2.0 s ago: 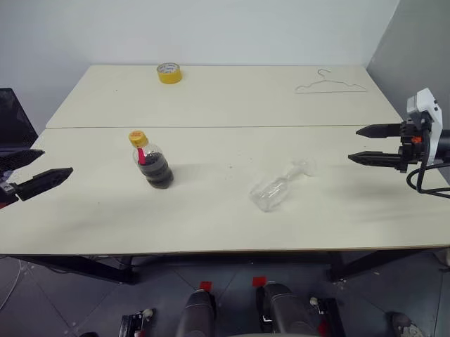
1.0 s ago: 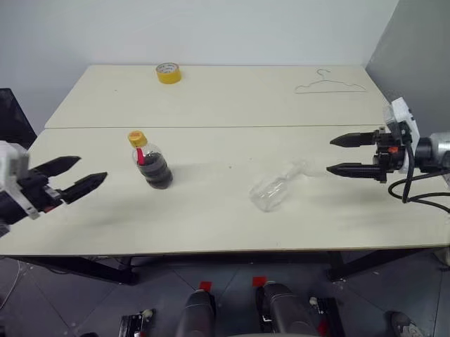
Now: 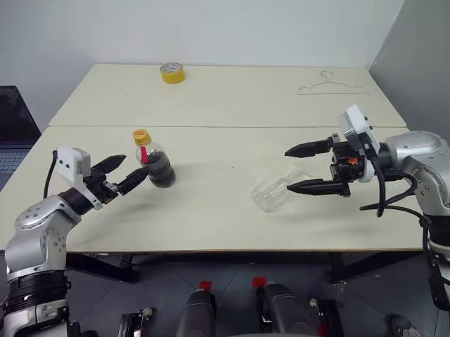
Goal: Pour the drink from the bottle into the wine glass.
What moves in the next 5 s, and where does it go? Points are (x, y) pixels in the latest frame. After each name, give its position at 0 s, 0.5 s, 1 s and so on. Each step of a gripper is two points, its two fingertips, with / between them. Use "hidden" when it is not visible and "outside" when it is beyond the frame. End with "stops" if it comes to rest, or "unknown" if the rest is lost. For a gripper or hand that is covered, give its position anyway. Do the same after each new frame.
plastic bottle of dark drink: (153, 164) (157, 164) (162, 164) (160, 160) (160, 158) (169, 159) (210, 163) (217, 166) (219, 167) (222, 174) (229, 190)
yellow bottle cap: (139, 138) (145, 139) (152, 140) (147, 134) (147, 132) (158, 133) (206, 136) (216, 140) (219, 141) (223, 148) (227, 168)
left gripper: (127, 156)/(150, 169) (140, 155)/(164, 168) (153, 154)/(179, 166) (154, 149)/(179, 159) (156, 148)/(180, 158) (166, 150)/(187, 158) (205, 156)/(226, 164) (212, 159)/(232, 168) (213, 161)/(233, 169) (218, 167)/(237, 177) (231, 180)/(245, 193)
right gripper: (284, 154)/(287, 187) (275, 158)/(278, 193) (265, 161)/(269, 198) (264, 162)/(267, 198) (262, 160)/(264, 197) (250, 146)/(246, 180) (222, 120)/(199, 140) (225, 122)/(200, 137) (218, 129)/(201, 140) (213, 140)/(206, 149) (211, 161)/(211, 175)

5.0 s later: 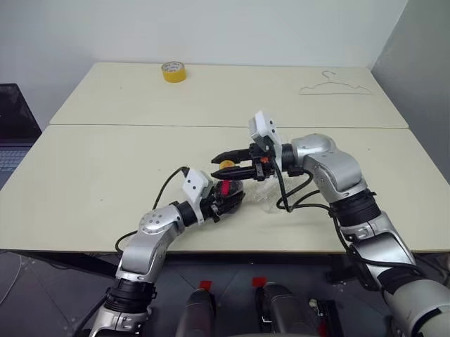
plastic bottle of dark drink: (229, 190) (226, 189) (220, 175) (219, 161) (219, 159) (220, 159) (224, 173) (230, 185) (235, 190) (233, 187) (228, 177)
yellow bottle cap: (227, 168) (225, 166) (221, 150) (219, 138) (223, 136) (225, 136) (224, 149) (230, 162) (235, 169) (233, 166) (228, 158)
left gripper: (231, 180)/(245, 193) (228, 179)/(243, 192) (217, 166)/(235, 176) (210, 153)/(231, 159) (210, 152)/(233, 157) (211, 152)/(233, 158) (222, 165)/(240, 174) (233, 176)/(248, 188) (239, 182)/(252, 195) (235, 180)/(249, 193) (226, 169)/(243, 179)
right gripper: (211, 161)/(211, 175) (213, 157)/(214, 183) (222, 123)/(211, 153) (229, 118)/(198, 133) (217, 126)/(205, 131) (219, 127)/(207, 131) (215, 140)/(209, 150) (217, 153)/(216, 167) (220, 164)/(224, 183) (216, 166)/(226, 195) (222, 111)/(217, 143)

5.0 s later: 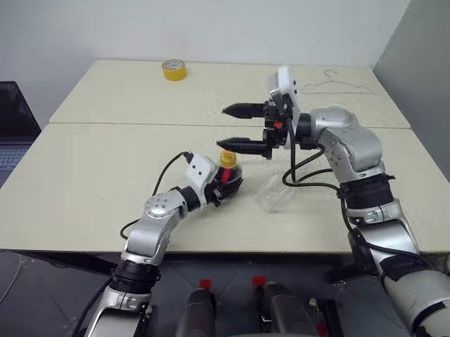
plastic bottle of dark drink: (228, 177) (224, 164) (224, 163) (224, 163) (222, 162) (221, 161) (220, 161) (221, 161) (225, 161) (232, 167) (231, 168)
yellow bottle cap: (228, 158) (224, 145) (225, 144) (225, 142) (224, 142) (223, 141) (221, 140) (223, 140) (231, 139) (236, 148) (234, 149)
left gripper: (226, 169)/(243, 179) (217, 156)/(238, 164) (218, 156)/(239, 164) (217, 156)/(238, 163) (216, 155)/(237, 163) (214, 155)/(235, 162) (213, 154)/(234, 162) (214, 155)/(235, 162) (217, 155)/(238, 163) (226, 161)/(246, 169) (225, 162)/(246, 171)
right gripper: (222, 111)/(217, 143) (232, 102)/(206, 117) (230, 118)/(203, 131) (236, 127)/(210, 139) (246, 133)/(222, 147) (231, 125)/(206, 139) (225, 123)/(199, 136) (219, 125)/(202, 133) (219, 126)/(209, 133) (218, 139)/(214, 150) (219, 137)/(214, 155)

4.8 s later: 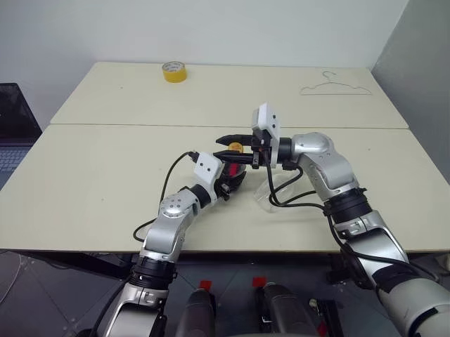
plastic bottle of dark drink: (232, 168) (229, 168) (229, 167) (229, 167) (229, 167) (229, 167) (221, 164) (173, 157) (143, 155) (128, 155) (125, 156)
yellow bottle cap: (236, 150) (231, 148) (231, 147) (231, 146) (232, 145) (233, 144) (262, 126) (323, 137) (335, 160) (333, 175) (332, 174)
left gripper: (226, 163)/(247, 171) (224, 161)/(244, 170) (223, 161)/(244, 170) (223, 161)/(243, 169) (223, 161)/(243, 169) (223, 161)/(243, 169) (213, 158)/(235, 166) (164, 152)/(188, 156) (133, 151)/(158, 153) (119, 152)/(145, 153) (117, 153)/(146, 154)
right gripper: (215, 141)/(213, 154) (224, 131)/(214, 156) (224, 129)/(210, 150) (227, 128)/(209, 145) (231, 133)/(216, 150) (232, 136)/(221, 147) (261, 119)/(250, 129) (325, 131)/(313, 137) (339, 157)/(326, 160) (338, 173)/(325, 176) (343, 171)/(319, 173)

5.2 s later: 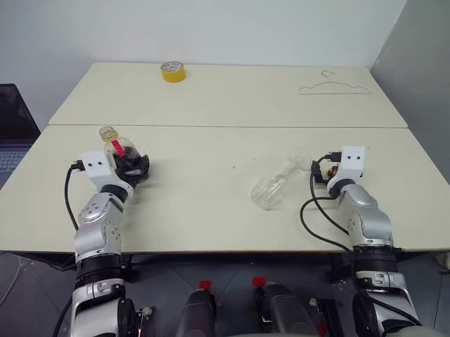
clear wine glass: (277, 183) (274, 182) (274, 182) (273, 181) (272, 181) (270, 180) (270, 180) (270, 180) (269, 180) (253, 162) (230, 121)
left gripper: (117, 154)/(147, 155) (110, 150)/(143, 151) (105, 147)/(141, 147) (133, 153)/(165, 160) (171, 164)/(195, 181) (210, 175)/(225, 201) (213, 180)/(229, 206) (214, 184)/(231, 209) (210, 180)/(229, 205) (198, 172)/(218, 195) (191, 169)/(214, 189)
right gripper: (348, 168)/(315, 171) (357, 153)/(319, 158) (366, 107)/(316, 121) (341, 115)/(309, 134) (311, 128)/(302, 151) (281, 140)/(295, 169) (274, 149)/(289, 174) (277, 163)/(283, 173) (277, 166)/(283, 175) (264, 159)/(264, 164) (240, 134)/(235, 139)

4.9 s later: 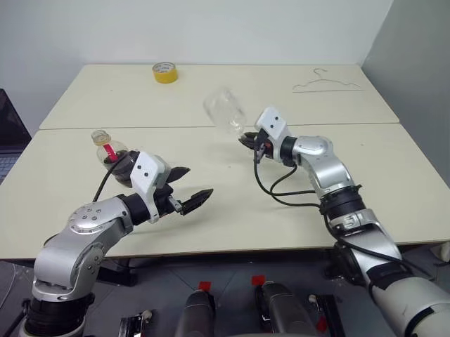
clear wine glass: (231, 121) (223, 120) (230, 132) (228, 144) (215, 159) (207, 172) (199, 184) (199, 184) (200, 185) (212, 193) (217, 195)
left gripper: (191, 169)/(214, 190) (191, 169)/(214, 189) (190, 170)/(214, 189) (189, 171)/(213, 190) (186, 169)/(210, 187) (181, 164)/(206, 181) (176, 159)/(202, 175) (171, 165)/(197, 179) (189, 174)/(212, 189) (195, 172)/(218, 187) (180, 184)/(202, 201)
right gripper: (243, 133)/(238, 139) (229, 137)/(222, 139) (236, 147)/(229, 149) (243, 155)/(225, 162) (248, 155)/(226, 169) (256, 145)/(237, 164) (264, 135)/(247, 159) (232, 132)/(233, 164) (211, 158)/(227, 186) (210, 159)/(225, 184) (221, 169)/(233, 187)

